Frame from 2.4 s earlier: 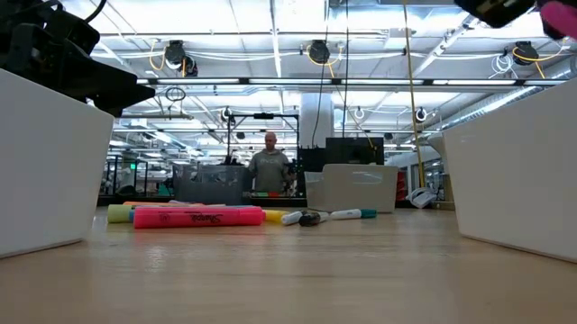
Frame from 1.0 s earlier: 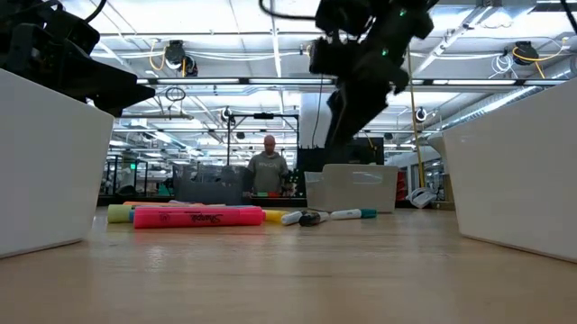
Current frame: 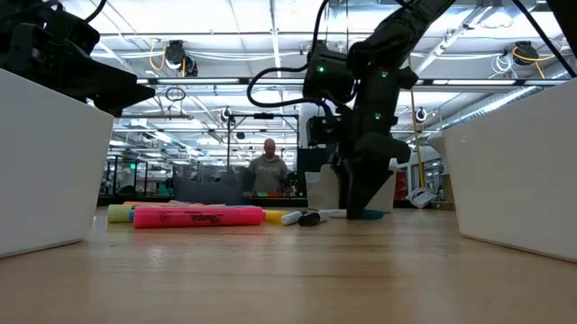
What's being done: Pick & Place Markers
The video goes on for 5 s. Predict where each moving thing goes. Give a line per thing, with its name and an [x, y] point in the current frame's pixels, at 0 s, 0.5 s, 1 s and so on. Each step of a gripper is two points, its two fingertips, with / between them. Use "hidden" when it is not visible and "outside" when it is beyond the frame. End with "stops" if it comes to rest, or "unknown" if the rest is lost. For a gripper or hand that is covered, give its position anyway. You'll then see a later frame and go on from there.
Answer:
white marker with green cap: [352, 214] [349, 214] [355, 149] [448, 18] hidden hidden hidden hidden hidden hidden hidden
robot's right gripper: [341, 234]/[335, 229] [340, 233]/[339, 232] [340, 155]/[339, 155] [445, 33]/[440, 36] outside outside [494, 16]/[451, 37] [327, 81]/[318, 82] [307, 205]/[298, 199] [309, 236]/[300, 230] [312, 236]/[311, 235]

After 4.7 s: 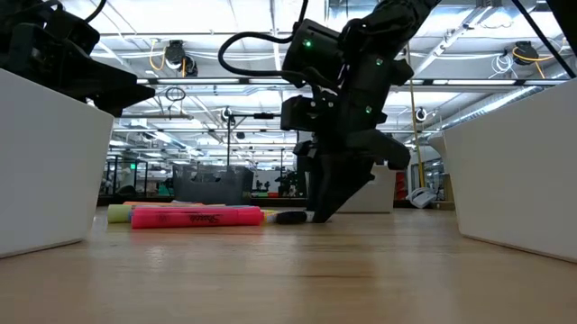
white marker with black cap: [304, 217] [308, 217] [326, 31] hidden hidden hidden hidden hidden hidden hidden hidden
robot's right gripper: [313, 239]/[307, 235] [314, 227]/[312, 226] [347, 55]/[344, 56] [542, 28]/[534, 32] outside outside/[565, 148] [400, 33]/[378, 51] [299, 38]/[291, 46] [283, 204]/[276, 200] [286, 215]/[281, 211] [304, 244]/[297, 239]

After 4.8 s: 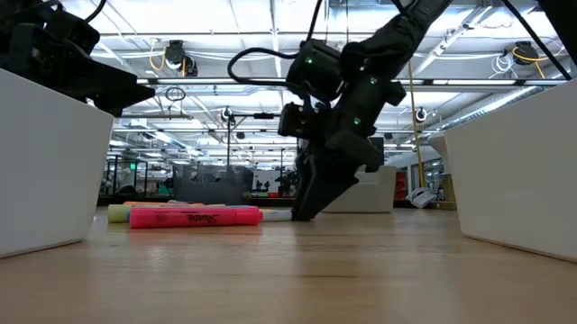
white marker with black cap: [282, 215] [279, 215] [258, 214] hidden hidden hidden hidden hidden hidden hidden hidden
pink highlighter: [196, 218] [196, 218] [196, 219] [192, 224] [188, 229] [179, 238] [168, 246] [154, 257] [129, 277] [116, 287] [114, 289]
blue highlighter: [191, 214] [191, 214] [187, 215] [184, 216] [181, 217] [178, 220] stops
robot's right gripper: [299, 237]/[293, 232] [299, 243]/[295, 239] [297, 240]/[297, 239] [316, 125]/[315, 125] outside outside outside outside outside outside/[541, 41] [527, 60]/[504, 71]

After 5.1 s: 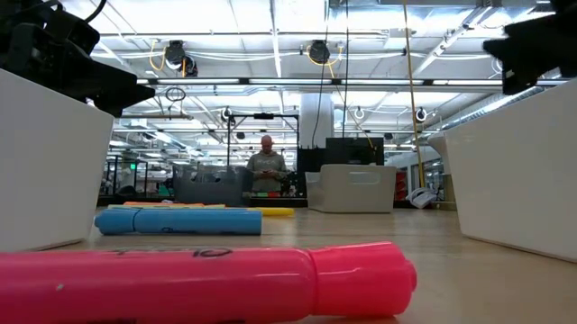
pink highlighter: [114, 290] [113, 290] [113, 291] [113, 290] [114, 289] [116, 288] [135, 272] [148, 262] [145, 264] [133, 274] [150, 259]
robot's left gripper: [156, 91]/[138, 79] [156, 91]/[138, 79] [156, 91]/[138, 79] [156, 91]/[138, 79] [156, 91]/[138, 79] [156, 91]/[138, 79] [138, 32]/[101, 2] outside outside outside outside
robot's right gripper: [500, 78]/[484, 86] [464, 96]/[457, 101] [438, 117]/[437, 118] [440, 104]/[440, 104] [438, 114]/[438, 114] stops

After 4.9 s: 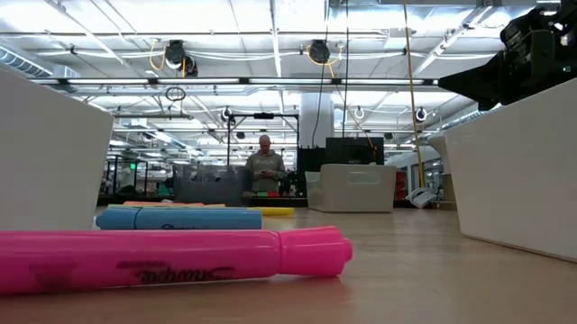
pink highlighter: [151, 258] [144, 265] [139, 269] [147, 262] [137, 270] [156, 262] [210, 250] [265, 237] hidden hidden hidden
robot's left gripper: outside [301, 47]/outside outside [222, 146]/[200, 120] [171, 222]/[110, 227] [148, 276]/outside [178, 266]/[154, 298] [247, 233]/[245, 239] outside outside outside

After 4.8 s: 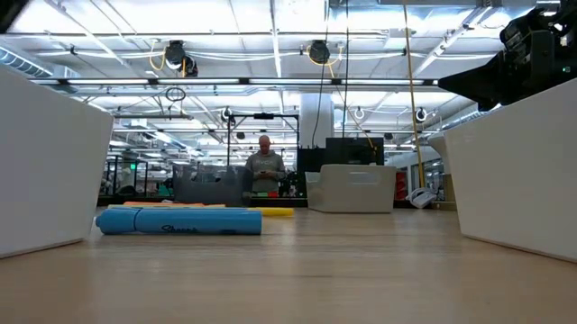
blue highlighter: [179, 221] [179, 221] [179, 221] [179, 221] [175, 221] [166, 223] [164, 224] [164, 224] [166, 224] [169, 223] hidden
white plastic bin: [27, 164] [34, 164] [37, 164] [37, 164] [37, 164] [37, 164] [37, 164] [32, 148] [22, 150] [11, 172] [11, 172]
robot's left gripper: outside outside [12, 14]/outside [195, 79]/[196, 67] [252, 167]/[247, 168] [235, 200]/[228, 204] [211, 198]/[193, 198] [213, 227]/[196, 234] [216, 239]/[201, 249] [231, 235]/[228, 237] [223, 38]/[225, 29]

